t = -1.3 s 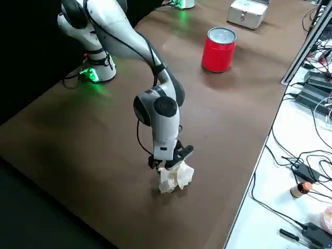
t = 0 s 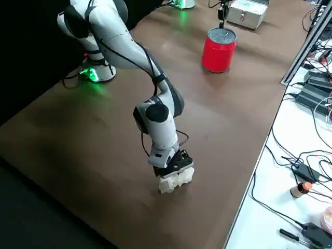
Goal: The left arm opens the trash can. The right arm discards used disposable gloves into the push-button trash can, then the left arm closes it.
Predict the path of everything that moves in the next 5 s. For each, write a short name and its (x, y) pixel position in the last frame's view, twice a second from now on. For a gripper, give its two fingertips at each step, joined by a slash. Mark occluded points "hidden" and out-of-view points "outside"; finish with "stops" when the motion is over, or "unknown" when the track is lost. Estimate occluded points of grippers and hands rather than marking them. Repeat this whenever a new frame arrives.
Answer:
white disposable gloves: (176, 174) (176, 174) (175, 175) (175, 175) (173, 175) (172, 176) (172, 177) (181, 143) (190, 110) (199, 82) (207, 57)
round gray trash can lid: (222, 35) (222, 35) (222, 36) (222, 36) (222, 36) (222, 36) (222, 34) (223, 31) (224, 29) stops
robot's left gripper: (222, 26)/(222, 26) (221, 29)/(221, 29) (218, 32)/(218, 32) (218, 34)/(218, 34) (218, 35)/(218, 34) (218, 34)/(218, 34) (220, 32)/(220, 32) (225, 28)/(225, 28) (232, 18)/(232, 18) (234, 7)/(236, 5) outside
robot's right gripper: (165, 177)/(183, 168) (171, 174)/(191, 166) (168, 175)/(187, 168) (159, 177)/(177, 169) (159, 177)/(175, 169) (164, 175)/(169, 174) (171, 173)/(171, 172) (182, 148)/(183, 148) (186, 113)/(187, 112) (200, 62)/(200, 62) (208, 41)/(208, 41)

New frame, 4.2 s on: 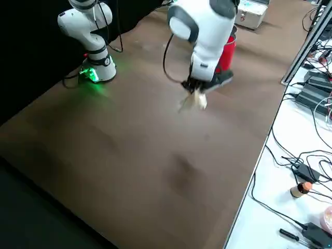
white disposable gloves: (194, 96) (202, 72) (210, 48) (215, 36) (216, 34) (218, 31) (220, 28) (223, 26) (223, 28) (223, 30) (222, 33)
robot's left gripper: (234, 13)/(235, 13) (235, 3)/outside outside outside outside stops
robot's right gripper: (191, 94)/(192, 94) (203, 52)/(203, 52) (212, 36)/(212, 35) (214, 29)/(214, 29) (217, 28)/(217, 28) (219, 25)/(219, 24) (222, 22)/(222, 22) (224, 19)/(225, 19) (226, 19)/(226, 19) (224, 27)/(224, 26) (223, 28)/(223, 28)

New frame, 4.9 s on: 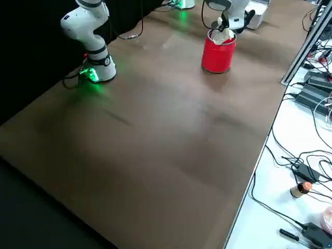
white disposable gloves: (222, 33) (221, 35) (220, 37) (218, 40) hidden hidden hidden hidden hidden hidden hidden
robot's left gripper: outside outside outside outside outside outside outside outside outside (235, 8)/(235, 8) (231, 21)/(231, 21)
robot's right gripper: (223, 28)/(223, 28) (222, 29)/(222, 29) (221, 31)/(221, 31) (220, 34)/(220, 34) (217, 38)/(224, 31) (218, 38)/(225, 30) (216, 47)/(224, 38) (212, 61)/(222, 50) (209, 63)/(222, 50) (206, 58)/(218, 44) (198, 40)/(209, 28)

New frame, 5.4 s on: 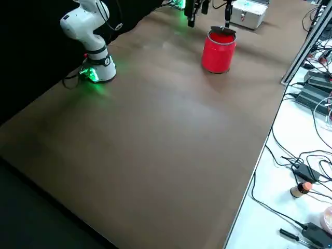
robot's left gripper: (228, 26)/(228, 26) (224, 33)/(224, 33) (224, 35)/(224, 34) (223, 35)/(223, 35) (223, 35)/(223, 35) (223, 35)/(223, 35) (223, 35)/(223, 35) (223, 34)/(223, 34) (224, 25)/(224, 25) (232, 9)/(234, 7) outside
robot's right gripper: (190, 27)/(203, 15) (186, 33)/(198, 21) (180, 31)/(192, 19) (179, 31)/(191, 19) (177, 32)/(190, 20) (179, 32)/(192, 20) (176, 35)/(190, 23) (175, 36)/(189, 24) stops

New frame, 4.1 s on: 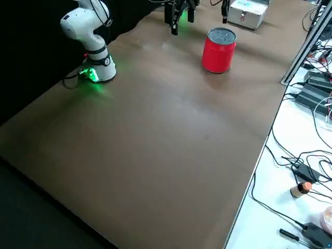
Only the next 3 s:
robot's left gripper: (225, 21)/(225, 21) (237, 4)/(239, 1) outside outside outside stops

